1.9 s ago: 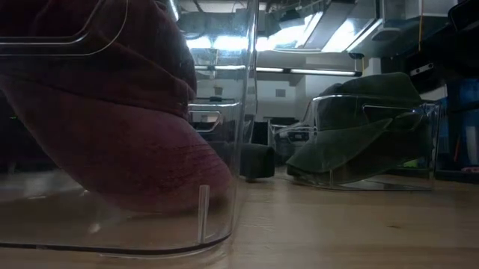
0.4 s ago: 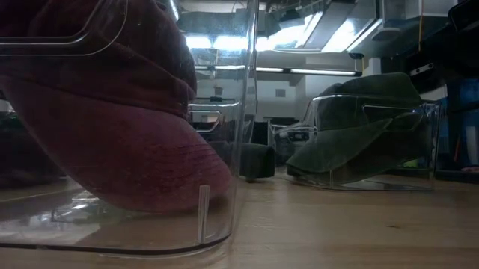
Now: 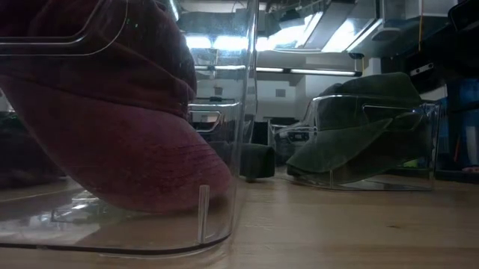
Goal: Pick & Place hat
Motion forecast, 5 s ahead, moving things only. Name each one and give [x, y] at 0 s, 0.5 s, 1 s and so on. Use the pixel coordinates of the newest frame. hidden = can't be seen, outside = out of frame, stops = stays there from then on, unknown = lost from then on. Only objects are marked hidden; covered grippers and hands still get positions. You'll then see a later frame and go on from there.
clear plastic bin: [112, 116] [112, 116] [112, 116] [112, 116] [112, 116] [112, 116] [112, 116] [113, 116] [119, 119] [125, 122] [127, 123]
maroon baseball cap: [106, 97] [106, 97] [106, 97] [106, 97] [106, 97] [106, 97] [106, 97] [108, 97] [115, 99] [123, 101] [126, 102]

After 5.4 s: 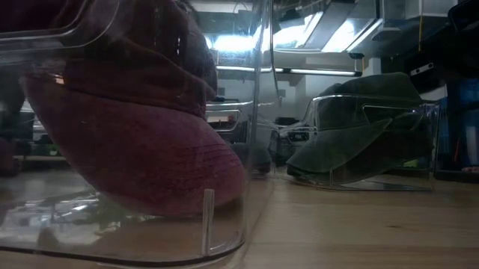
maroon baseball cap: [0, 158] [0, 163] [1, 163] [7, 152] [12, 141] [28, 105] [68, 46] [101, 23] [111, 16] [121, 8] [110, 2]

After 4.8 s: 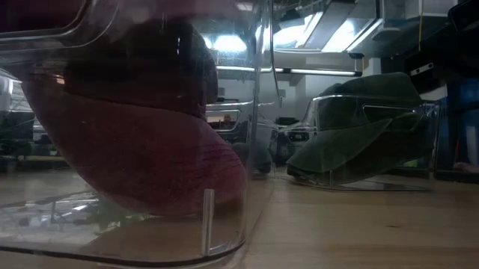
maroon baseball cap: [127, 4] [84, 1] [92, 5] [113, 12] [135, 19] [136, 31] [136, 45] [136, 88] [135, 90] [133, 92] [132, 94]

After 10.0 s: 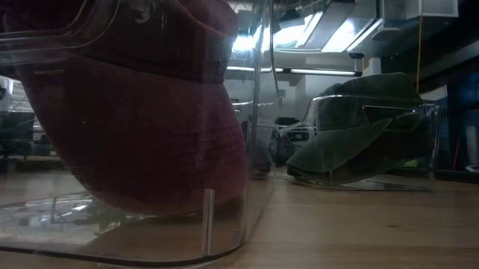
maroon baseball cap: hidden hidden hidden hidden hidden hidden [468, 105] [458, 82] [441, 45] [430, 4] hidden

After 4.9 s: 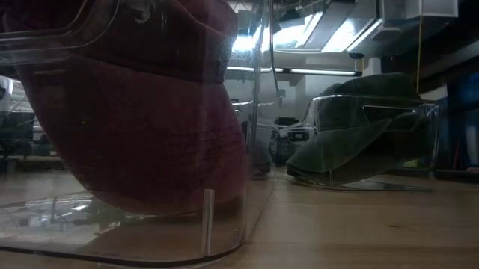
maroon baseball cap: hidden hidden hidden hidden [207, 13] [195, 4] hidden [236, 22] [200, 15] [186, 16] [182, 39]

